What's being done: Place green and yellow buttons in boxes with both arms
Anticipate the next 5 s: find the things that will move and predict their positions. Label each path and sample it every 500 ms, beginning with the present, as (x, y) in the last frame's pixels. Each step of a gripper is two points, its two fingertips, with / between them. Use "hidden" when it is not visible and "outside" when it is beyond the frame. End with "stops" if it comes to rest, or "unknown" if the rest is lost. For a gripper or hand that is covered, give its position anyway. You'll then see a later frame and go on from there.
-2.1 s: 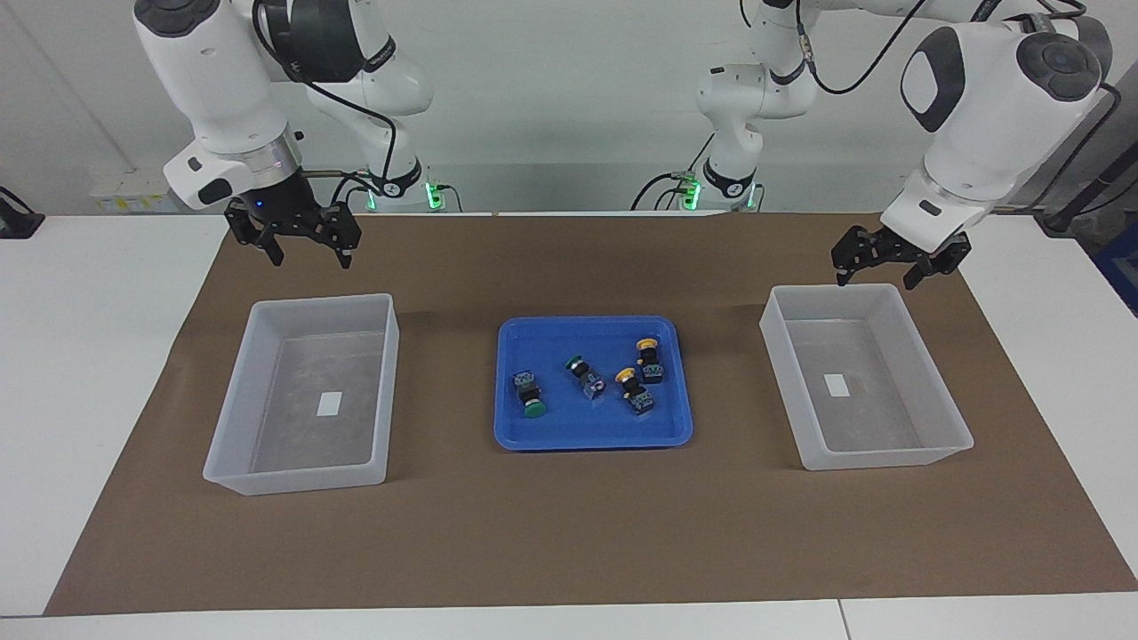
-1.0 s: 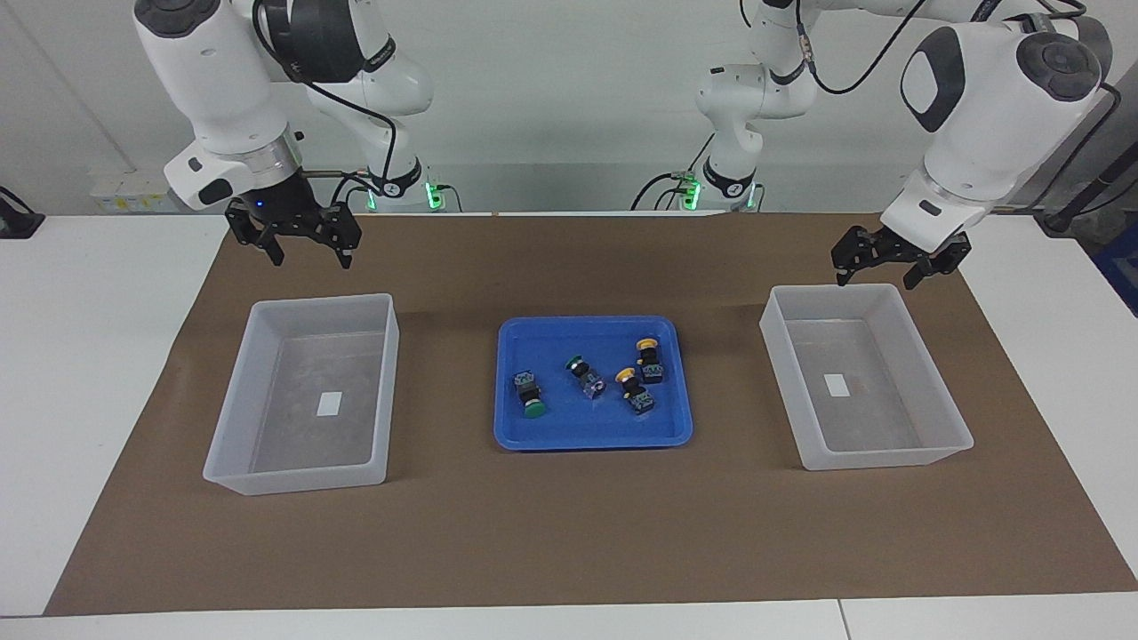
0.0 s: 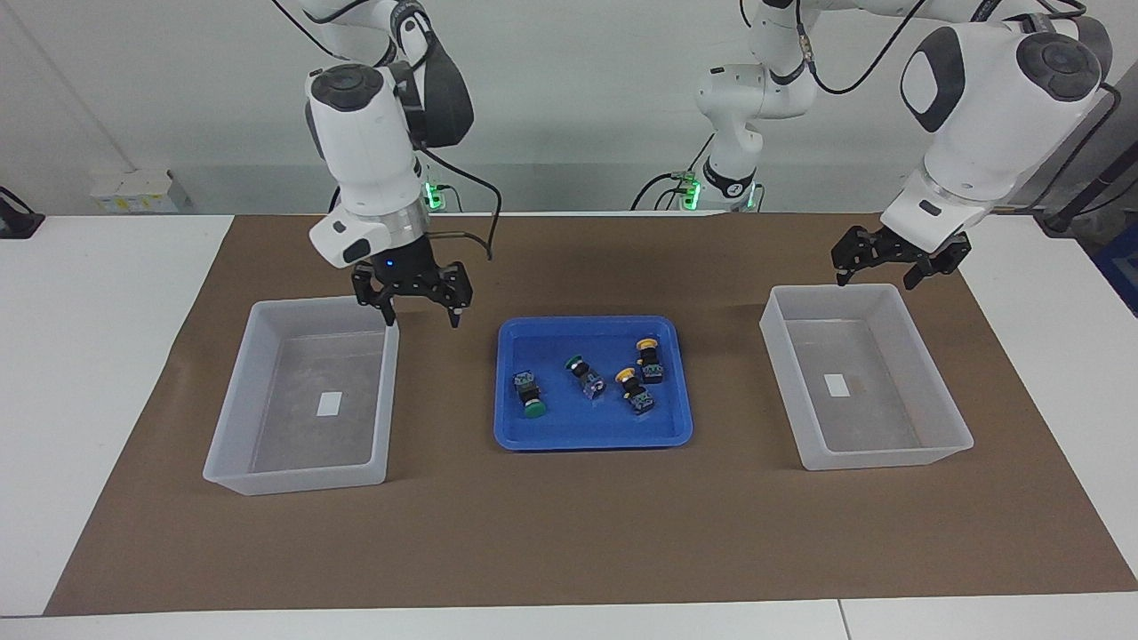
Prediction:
green button: (528, 395) (528, 395) (528, 395) (528, 395) (528, 395) (517, 396) (449, 401) (355, 411) (331, 427) (334, 441) (340, 444)
robot's left gripper: (846, 280)/(908, 283) (843, 279)/(905, 282) (840, 272)/(903, 275) (808, 285)/(869, 287) (749, 300)/(805, 295) (731, 320)/(784, 314) (694, 342)/(743, 333) (654, 343)/(702, 337) (655, 343)/(703, 337) (624, 344)/(670, 341) (623, 363)/(660, 361)
robot's right gripper: (390, 321)/(449, 322) (476, 366)/(531, 362) (496, 379)/(546, 369) (508, 391)/(554, 378) (512, 391)/(549, 381) (519, 391)/(539, 385) (434, 389)/(459, 387) (329, 398)/(355, 398) (307, 415)/(332, 413) (325, 432)/(349, 429) (323, 432)/(353, 428)

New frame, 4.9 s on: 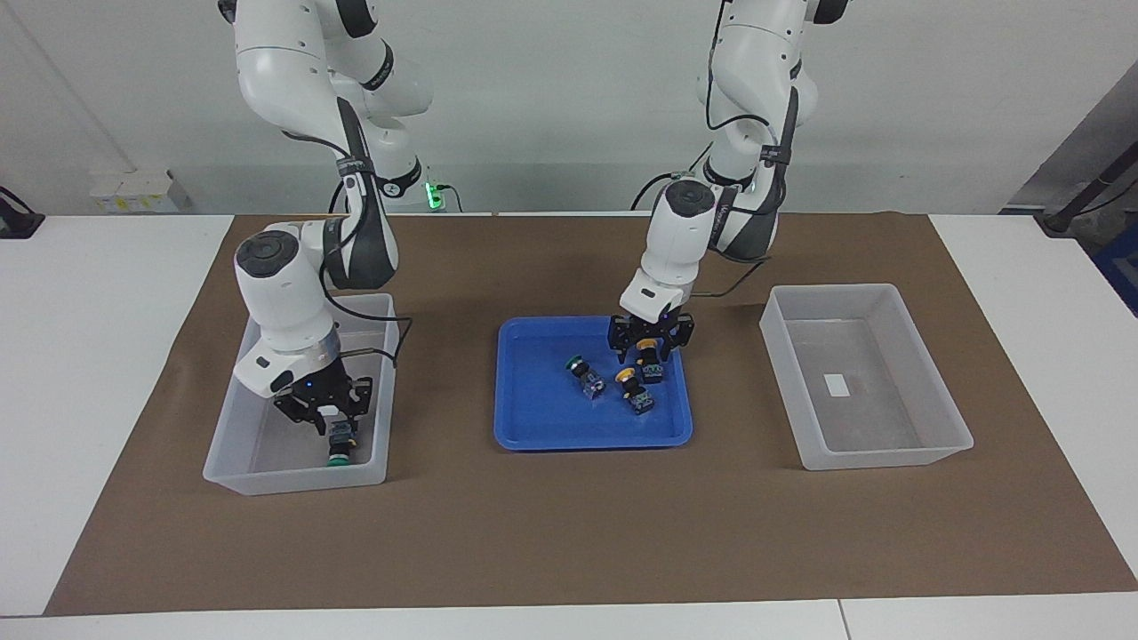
yellow button: (649, 361) (646, 363) (654, 363) (699, 360) (779, 354) (827, 358) (822, 364) (813, 369) stops
robot's left gripper: (623, 362)/(661, 359) (629, 367)/(654, 366) (634, 367)/(655, 366) (677, 367)/(698, 363) (772, 352)/(795, 349) (831, 363)/(853, 361) (809, 368)/(829, 366) (808, 367)/(843, 364) (823, 350)/(863, 347) (776, 346)/(812, 338) (702, 363)/(732, 350)
robot's right gripper: (323, 432)/(353, 428) (320, 431)/(351, 428) (318, 392)/(373, 387) (402, 359)/(458, 364) (499, 342)/(543, 362) (541, 352)/(565, 384) (589, 350)/(592, 389) (615, 357)/(609, 396) (605, 356)/(595, 395) (602, 365)/(596, 388) (599, 371)/(598, 384)

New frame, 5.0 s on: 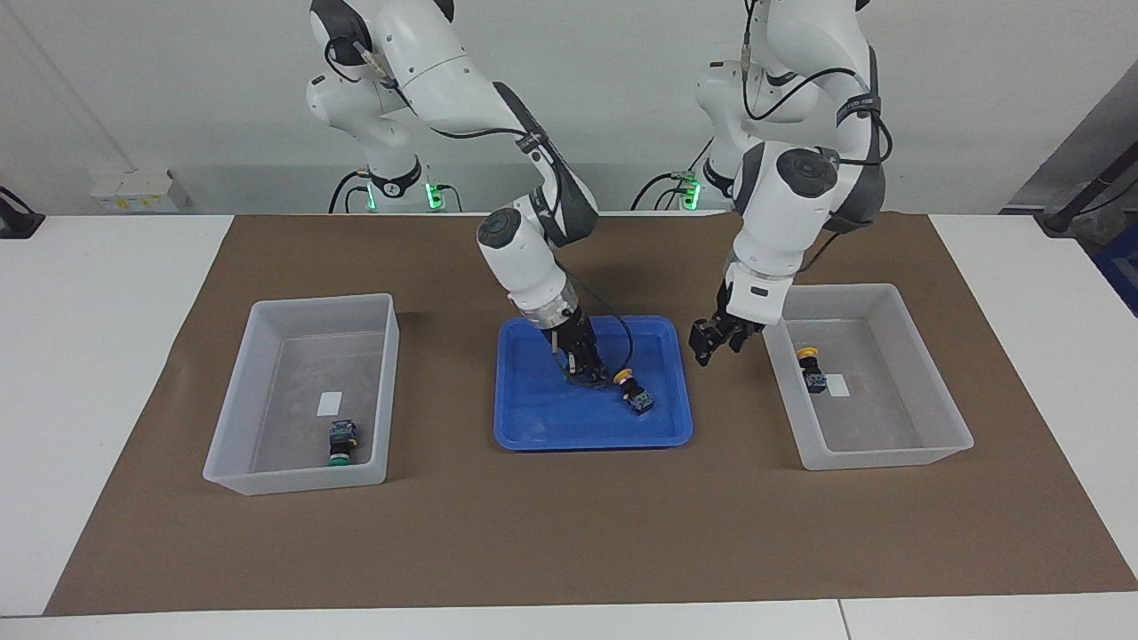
green button: (583, 373) (527, 363) (434, 352) (363, 350) (315, 370) (297, 416) (305, 441) (315, 450) stops
yellow button: (633, 391) (633, 391) (633, 391) (633, 391) (635, 387) (660, 384) (760, 366) (840, 364) (854, 371) (866, 377) (854, 380)
robot's left gripper: (702, 363)/(732, 350) (660, 383)/(686, 369) (630, 402)/(653, 387) (627, 405)/(648, 391) (626, 403)/(641, 393) (648, 400)/(664, 389) (749, 377)/(768, 367) (839, 370)/(861, 364) (857, 386)/(878, 382) (855, 386)/(876, 381) (860, 379)/(895, 373)
robot's right gripper: (599, 371)/(598, 384) (535, 358)/(538, 371) (442, 343)/(451, 354) (364, 339)/(380, 343) (308, 361)/(326, 364) (291, 407)/(309, 408) (300, 431)/(318, 432) (290, 434)/(332, 434) (257, 414)/(317, 415) (280, 348)/(343, 350) (272, 302)/(336, 307)

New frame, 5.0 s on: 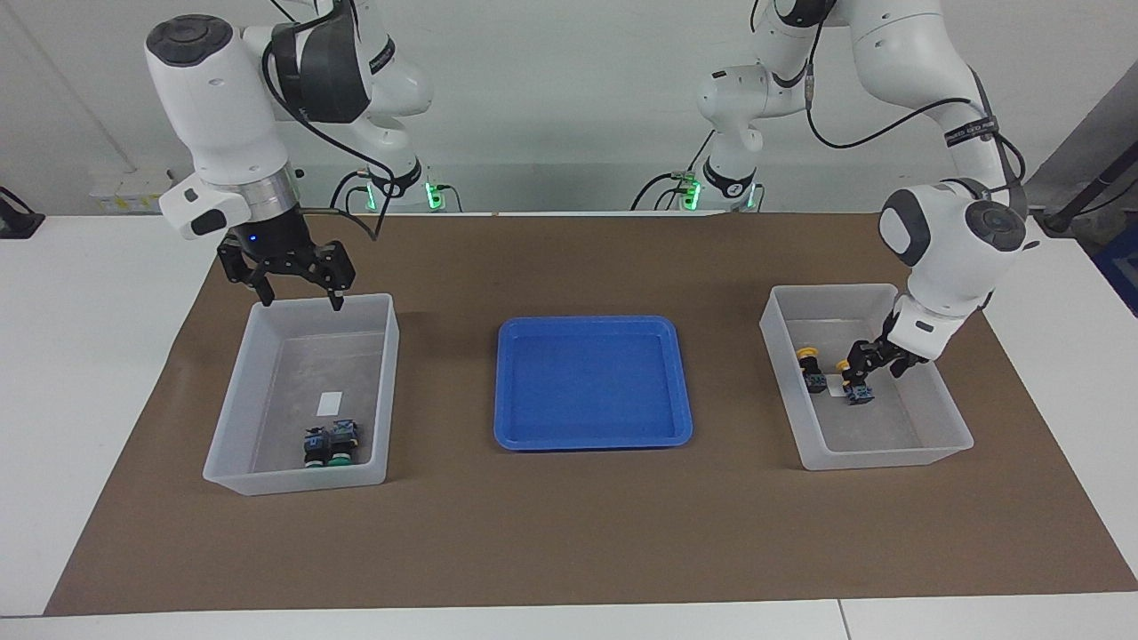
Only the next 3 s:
robot's left gripper: (860, 379)/(895, 373) (846, 329)/(887, 325) (848, 285)/(896, 280) (852, 261)/(914, 256) (848, 269)/(907, 267) stops
robot's right gripper: (271, 302)/(336, 307) (268, 265)/(332, 271) (271, 262)/(335, 268) (269, 260)/(334, 266) (267, 249)/(332, 254) (276, 249)/(340, 253) (277, 251)/(341, 255)

